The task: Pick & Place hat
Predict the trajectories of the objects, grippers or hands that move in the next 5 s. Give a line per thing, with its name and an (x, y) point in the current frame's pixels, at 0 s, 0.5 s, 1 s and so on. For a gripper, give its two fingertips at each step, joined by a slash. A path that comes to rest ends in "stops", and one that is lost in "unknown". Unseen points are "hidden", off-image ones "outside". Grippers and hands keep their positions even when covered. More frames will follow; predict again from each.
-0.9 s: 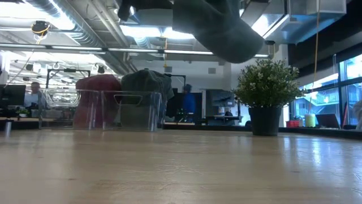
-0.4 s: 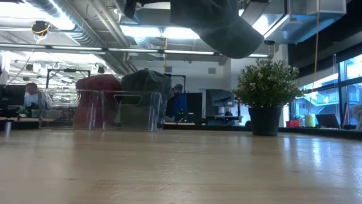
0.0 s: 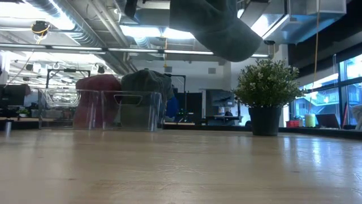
dark gray cap: (210, 24) (203, 19) (164, 34) (145, 47) (147, 63) (148, 75) (148, 80) (147, 85) (143, 95) stops
robot's left gripper: outside outside outside (152, 6)/(152, 6) (163, 25)/(163, 25) (147, 51)/(147, 51) (139, 61)/(139, 61) (135, 58)/(135, 58) (133, 72)/(133, 72) (134, 71)/(135, 71) (129, 48)/(131, 46)
robot's right gripper: outside outside outside (213, 8)/(221, 13) (204, 27)/(214, 32) (200, 27)/(210, 32) (200, 27)/(210, 32) (200, 27)/(210, 31) stops

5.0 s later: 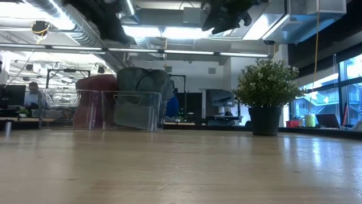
robot's left gripper: (129, 48)/(131, 46) (119, 21)/(118, 15) (103, 21)/(98, 12) (99, 34)/(93, 25) (99, 42)/(93, 34) (101, 44)/(97, 37) (101, 54)/(98, 47) (103, 61)/(102, 56) stops
robot's right gripper: (202, 29)/(211, 33) (239, 4)/(235, 20) outside outside/(299, 8) outside/(292, 18) (317, 6)/(296, 25) (311, 30)/(292, 46) (294, 44)/(282, 56) stops

